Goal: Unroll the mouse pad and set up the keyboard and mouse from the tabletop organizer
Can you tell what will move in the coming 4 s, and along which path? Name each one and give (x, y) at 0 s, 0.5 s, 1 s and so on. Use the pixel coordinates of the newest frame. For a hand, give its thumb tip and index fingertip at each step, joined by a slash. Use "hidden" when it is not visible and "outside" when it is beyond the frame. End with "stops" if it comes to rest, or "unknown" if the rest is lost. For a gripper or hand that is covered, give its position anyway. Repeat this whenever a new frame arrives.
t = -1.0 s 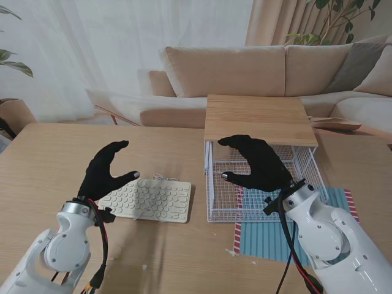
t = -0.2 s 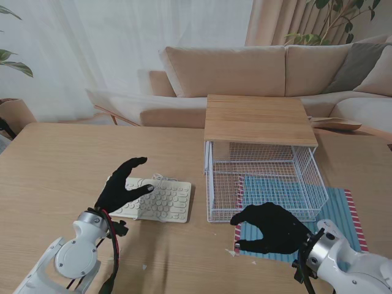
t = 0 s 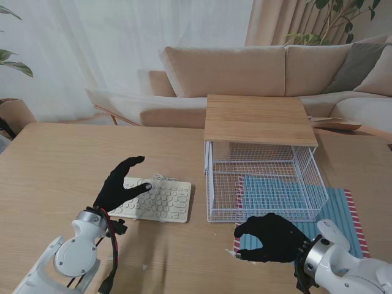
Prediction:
white wire basket drawer: (263, 183) (263, 183) (261, 176) (258, 164) (255, 154) (253, 146) stops
right hand: (236, 255)/(235, 235) (236, 248)/(234, 230) (236, 233)/(234, 217) (232, 216)/(230, 202) (230, 197)/(229, 184) (229, 181)/(228, 169) (228, 174)/(227, 159) (217, 181)/(217, 159) (206, 186)/(207, 164)

